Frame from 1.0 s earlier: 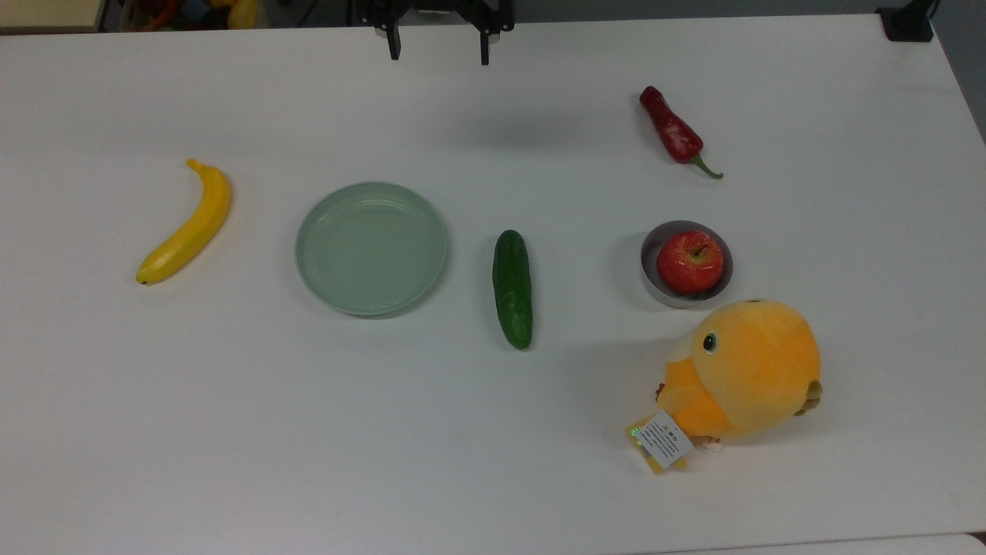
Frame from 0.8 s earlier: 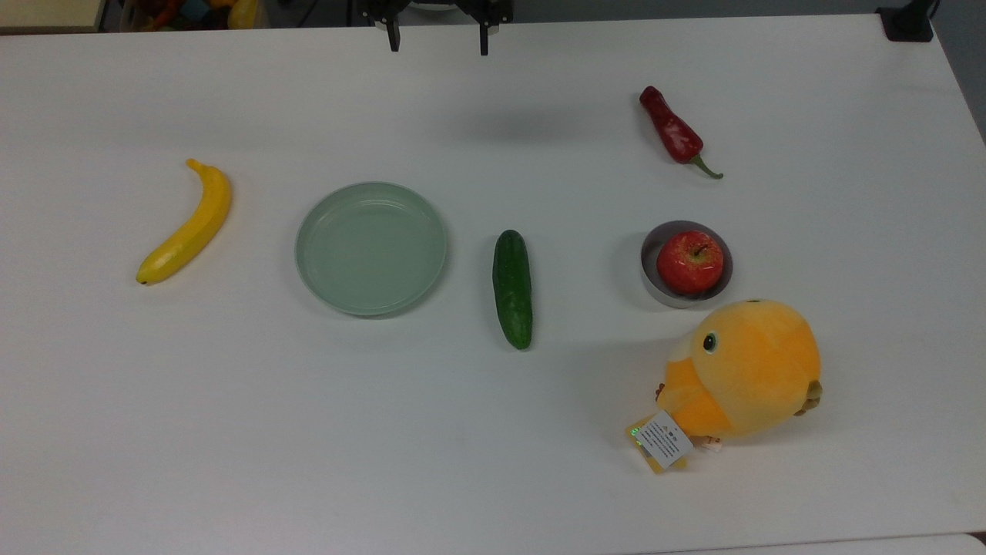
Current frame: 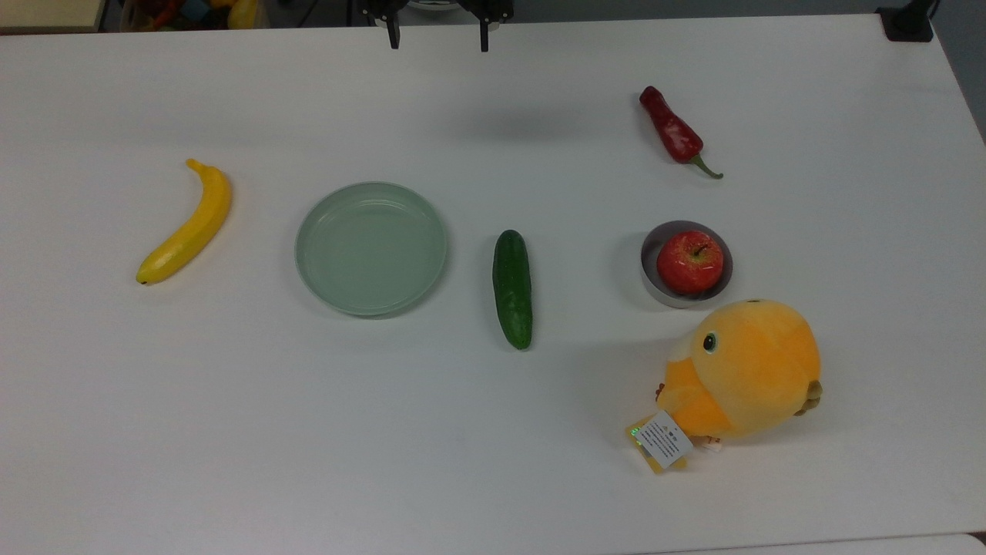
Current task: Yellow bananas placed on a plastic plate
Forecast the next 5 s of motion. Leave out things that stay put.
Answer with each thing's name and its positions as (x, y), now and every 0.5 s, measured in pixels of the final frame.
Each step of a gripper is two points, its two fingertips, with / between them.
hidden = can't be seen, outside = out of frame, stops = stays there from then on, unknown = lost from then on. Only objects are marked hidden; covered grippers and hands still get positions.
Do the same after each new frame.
yellow banana: (199, 225) (199, 225) (199, 225) (199, 225) (199, 225) (199, 225) (195, 225) (179, 225) (181, 228) (214, 237) (297, 248)
gripper: (399, 42)/(480, 44) (403, 52)/(484, 53) (391, 80)/(470, 83) (253, 90)/(330, 105) (179, 144)/(247, 166) (170, 180)/(234, 203) (171, 196)/(234, 217) (175, 213)/(207, 224) (181, 218)/(202, 225) (205, 227)/(227, 234) (300, 242)/(322, 246)

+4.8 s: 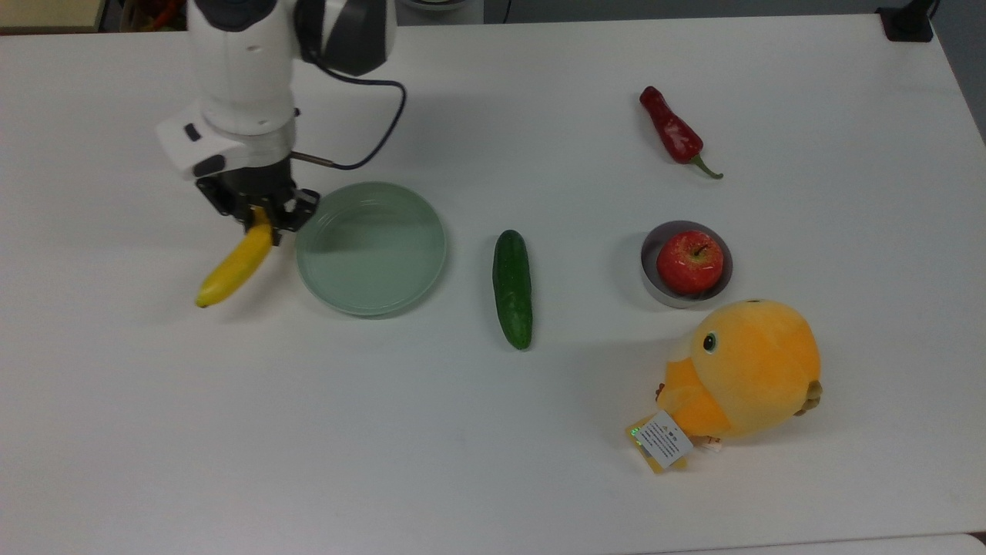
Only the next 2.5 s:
yellow banana: (251, 244) (354, 253) (372, 254) stops
gripper: (251, 235)/(274, 240) (350, 242)/(372, 245) (349, 234)/(402, 241) (350, 203)/(421, 217) (403, 103)/(484, 116) (361, 75)/(441, 84)

